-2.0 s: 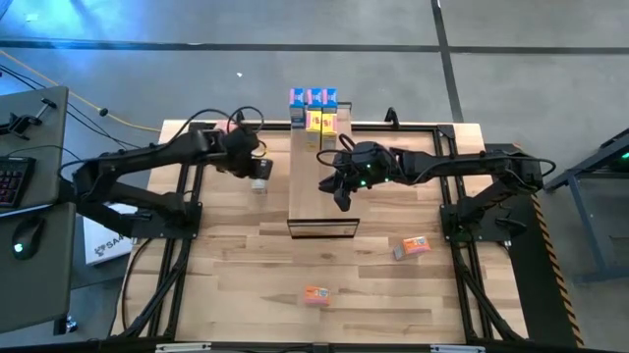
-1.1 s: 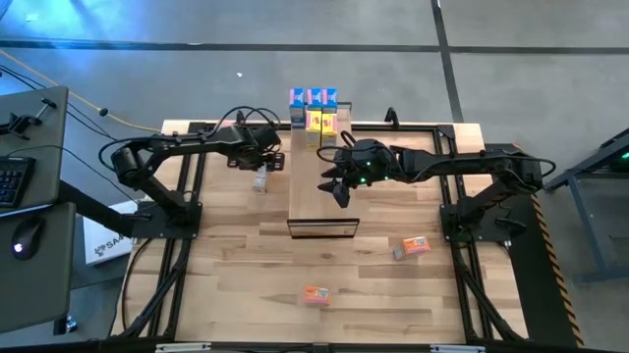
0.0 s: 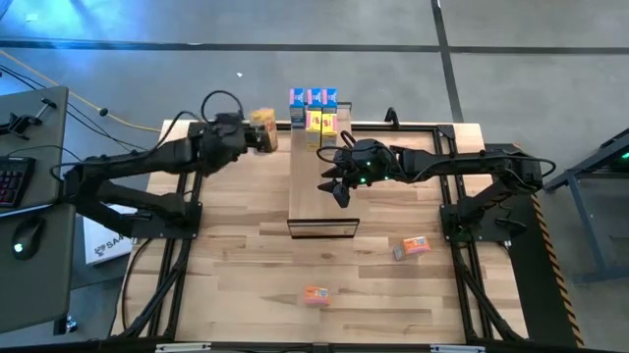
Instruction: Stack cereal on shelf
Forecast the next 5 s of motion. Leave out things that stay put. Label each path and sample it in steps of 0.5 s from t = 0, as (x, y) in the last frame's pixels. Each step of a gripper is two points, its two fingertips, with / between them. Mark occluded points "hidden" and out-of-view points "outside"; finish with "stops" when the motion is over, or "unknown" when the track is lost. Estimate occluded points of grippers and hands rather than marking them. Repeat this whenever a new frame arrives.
yellow cereal box: (263, 130) (284, 115) (295, 123) (297, 130) (302, 134) stops
robot's left gripper: (256, 125)/(263, 126) (282, 116)/(290, 118) (288, 121)/(296, 123) (292, 130)/(300, 132) (296, 131)/(304, 134) (295, 132)/(307, 137) (294, 135)/(307, 142) (293, 140)/(306, 147) (290, 143)/(302, 150) (303, 160)/(306, 162) (309, 153)/(309, 153)
robot's right gripper: (318, 187)/(322, 177) (318, 187)/(322, 177) (318, 187)/(321, 177) (318, 187)/(321, 177) (318, 187)/(321, 177) (318, 187)/(321, 177) (318, 187)/(321, 177) (318, 188)/(321, 177) (319, 190)/(321, 179) (341, 165)/(342, 163) (348, 146)/(348, 145)

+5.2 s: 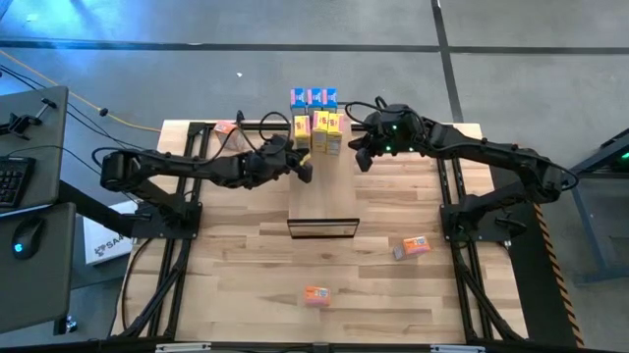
robot's left gripper: (309, 150)/(309, 150) (308, 147)/(308, 147) (305, 151)/(305, 151) (300, 142)/(300, 142) (305, 151)/(305, 151) (304, 151)/(304, 151) (300, 153)/(300, 153) (296, 159)/(296, 159) (295, 163)/(295, 163) stops
robot's right gripper: (348, 145)/(349, 144) (347, 145)/(348, 145) (347, 144)/(347, 144) (339, 139)/(339, 139) (340, 138)/(340, 138) (337, 132)/(337, 132) (346, 140)/(349, 137) (386, 208)/(400, 212) (399, 251)/(416, 256) (429, 258)/(436, 242) (414, 251)/(412, 229)

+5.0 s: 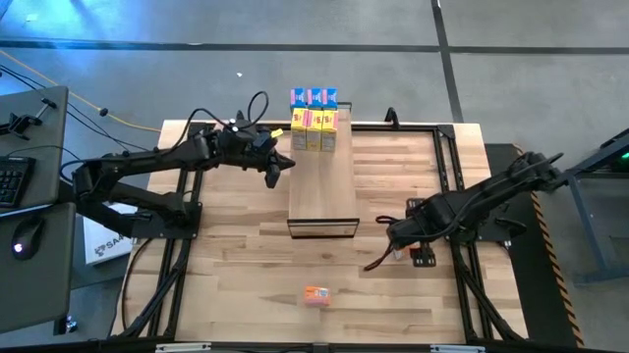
orange cereal box: (412, 248) hidden hidden hidden hidden (412, 246) hidden (405, 232) (407, 227) (404, 227) hidden
robot's left gripper: (295, 164)/(295, 164) (295, 168)/(295, 168) (295, 167)/(295, 167) (286, 155)/(286, 155) (272, 152)/(272, 152) (272, 154)/(272, 154) (272, 154)/(272, 154) (271, 153)/(271, 153) (273, 163)/(273, 163) (271, 208)/(271, 208) (270, 228)/(270, 228)
robot's right gripper: (414, 251)/(412, 229) (424, 257)/(419, 235) (417, 257)/(415, 241) (406, 257)/(410, 244) (401, 244)/(407, 229) (414, 258)/(413, 237) (418, 258)/(416, 238) (415, 258)/(415, 241) (397, 225)/(398, 224) (390, 239)/(390, 238) (397, 228)/(398, 228)

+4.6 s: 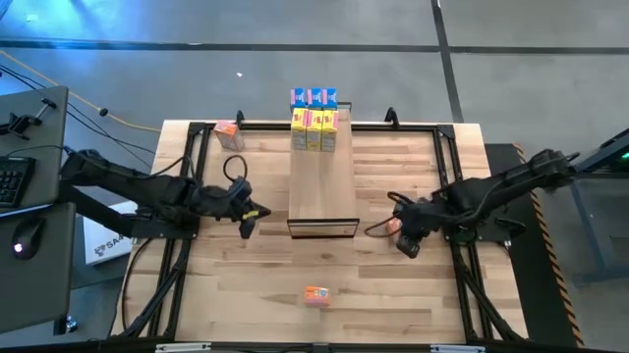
orange cereal box: (403, 227) hidden (396, 230) hidden (389, 250) (385, 253) (383, 255) (382, 257) (375, 264) (368, 269) (367, 268)
robot's left gripper: (271, 212)/(271, 212) (269, 233)/(269, 233) (263, 242)/(263, 242) (264, 242)/(264, 242) (264, 242)/(264, 242) (269, 251)/(269, 251) (269, 249)/(269, 249) (272, 258)/(272, 258) (272, 261)/(272, 261) (276, 263)/(276, 263) (297, 275)/(297, 275)
robot's right gripper: (399, 238)/(399, 237) (396, 231)/(396, 231) (389, 250)/(389, 250) (399, 236)/(399, 236) (375, 271)/(375, 271) (392, 251)/(392, 251) (370, 269)/(370, 269) (388, 248)/(388, 248) (357, 276)/(357, 276) (404, 271)/(404, 271) (395, 276)/(395, 276)

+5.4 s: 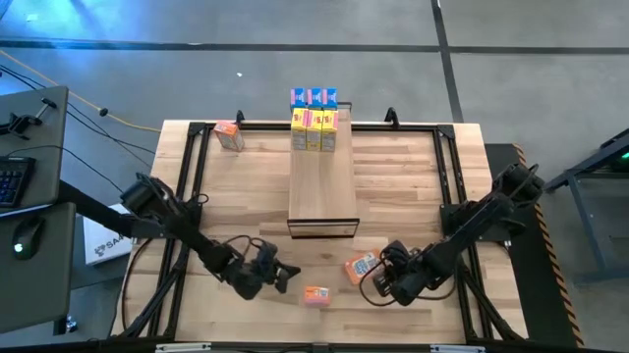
orange cereal box: (364, 266) (363, 266) (362, 267) (363, 267) (352, 269) (344, 268) (337, 268) (340, 268) stops
robot's left gripper: (300, 271)/(300, 271) (310, 273)/(310, 273) (312, 270)/(312, 270) (310, 271)/(310, 271) (310, 271)/(310, 271) (312, 265)/(312, 265) (312, 269)/(312, 269) (319, 276)/(319, 276) (320, 273)/(320, 273) (324, 272)/(324, 272) (328, 265)/(328, 265)
robot's right gripper: (383, 272)/(383, 272) (372, 270)/(372, 270) (382, 268)/(382, 268) (394, 255)/(394, 255) (370, 269)/(370, 269) (365, 270)/(365, 270) (357, 266)/(357, 266) (362, 265)/(362, 265) (366, 267)/(366, 267) (363, 269)/(363, 269) (362, 272)/(363, 271)

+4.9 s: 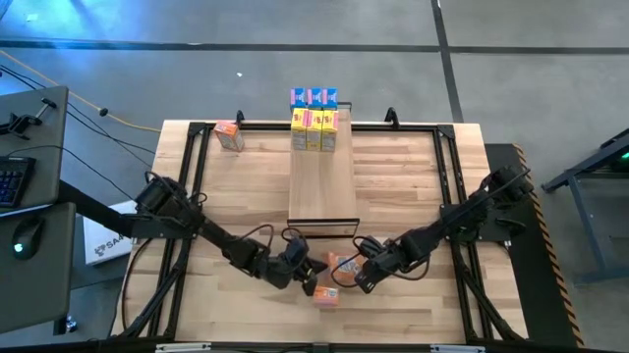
orange cereal box: (344, 268) (340, 261) (341, 259) (336, 258) (331, 257) (327, 256) (325, 259) (323, 262) (326, 263) stops
robot's left gripper: (327, 266)/(327, 266) (333, 258)/(333, 258) (337, 254)/(337, 254) (340, 252)/(340, 252) (332, 264)/(332, 264) (307, 258)/(307, 258) (302, 251)/(302, 251) (304, 245)/(304, 245) (311, 268)/(311, 268) (307, 288)/(307, 288) (303, 284)/(303, 284)
robot's right gripper: (362, 271)/(362, 271) (354, 268)/(358, 263) (356, 268)/(357, 267) (356, 261)/(356, 261) (359, 258)/(359, 258) (361, 259)/(361, 259) (359, 258)/(359, 258) (356, 260)/(356, 260) (356, 267)/(356, 267) (346, 284)/(346, 284) (362, 270)/(362, 270)

